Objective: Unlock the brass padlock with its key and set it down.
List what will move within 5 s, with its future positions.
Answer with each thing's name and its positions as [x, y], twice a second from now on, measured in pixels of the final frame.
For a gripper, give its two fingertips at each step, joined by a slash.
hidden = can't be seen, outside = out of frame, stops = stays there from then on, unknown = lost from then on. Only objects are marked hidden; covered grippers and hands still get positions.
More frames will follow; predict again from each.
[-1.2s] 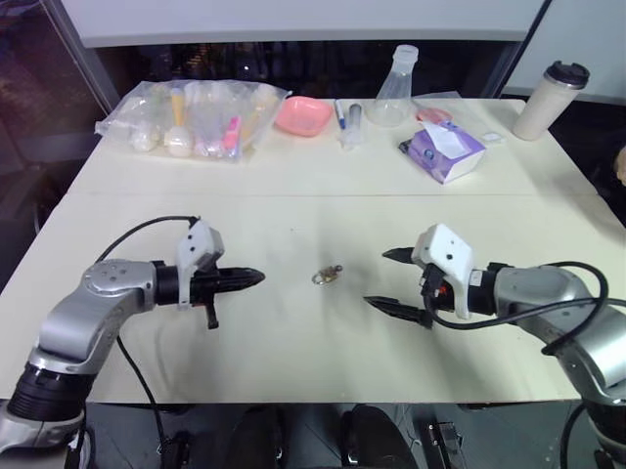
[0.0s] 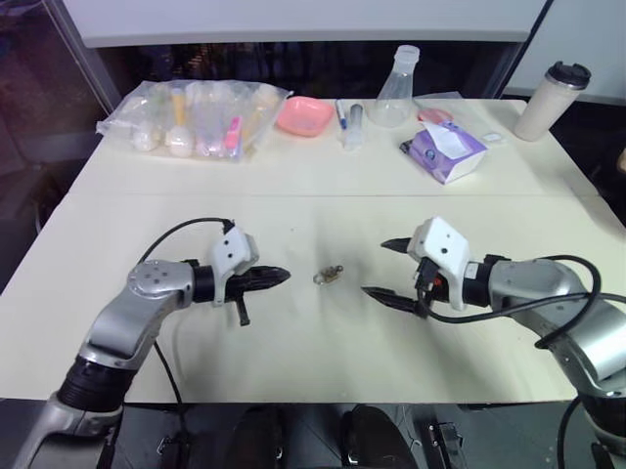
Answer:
brass padlock: [326, 277] [328, 277] [329, 276] [306, 261] [300, 251] [300, 244] [301, 242] [301, 240] [300, 229] [294, 234] [291, 244]
small metal key: [337, 270] [340, 270] [341, 270] [320, 261] [315, 254] [315, 248] [316, 245] [317, 242] [316, 231] [309, 236] [305, 248]
left gripper: [291, 273]/[290, 277] [321, 258]/[332, 290] [337, 265]/[344, 282] [321, 255]/[324, 269] [314, 244]/[315, 260] [314, 237]/[314, 253] [316, 235]/[315, 252] [318, 234]/[316, 252] [316, 223]/[313, 240] [310, 229]/[306, 247] [308, 240]/[303, 257]
right gripper: [380, 244]/[361, 288] [387, 250]/[364, 293] [392, 246]/[367, 288] [374, 229]/[354, 278] [339, 220]/[332, 264] [319, 229]/[319, 251] [314, 242]/[315, 245] [316, 243]/[317, 248] [317, 238]/[320, 254] [316, 226]/[322, 258] [316, 219]/[322, 251]

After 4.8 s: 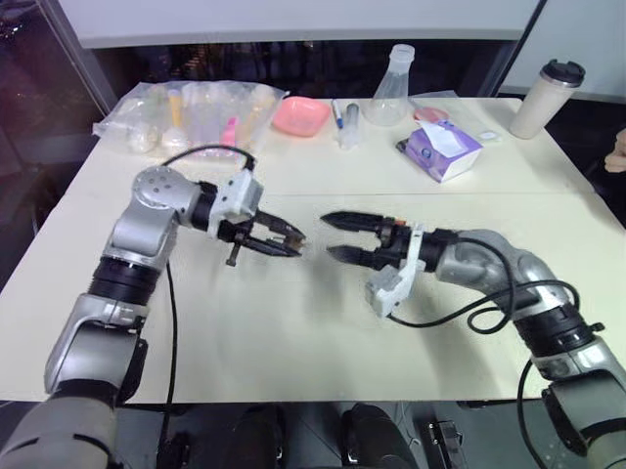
brass padlock: [290, 241] [292, 248] [297, 247] [296, 244] [294, 242] [291, 239] [294, 240] [296, 240] [297, 240] [300, 242] [315, 248]
small metal key: [304, 245] [307, 252] [313, 250] [312, 248] [310, 246] [308, 243] [311, 244] [311, 244] [312, 244] [314, 246] [326, 253]
left gripper: [306, 237]/[301, 255] [310, 243]/[306, 261] [314, 242]/[309, 259] [315, 237]/[309, 256] [314, 237]/[306, 259] [307, 217]/[299, 266] [282, 212]/[283, 228] [283, 223]/[283, 234] [284, 234]/[283, 240] [278, 243]/[277, 247] [277, 251]/[276, 254]
right gripper: [320, 218]/[326, 249] [311, 221]/[317, 253] [302, 226]/[308, 259] [294, 238]/[298, 251] [296, 243]/[298, 251] [296, 240]/[300, 249] [298, 242]/[302, 250] [299, 242]/[303, 250] [299, 242]/[303, 251] [302, 243]/[306, 252] [315, 247]/[318, 254]

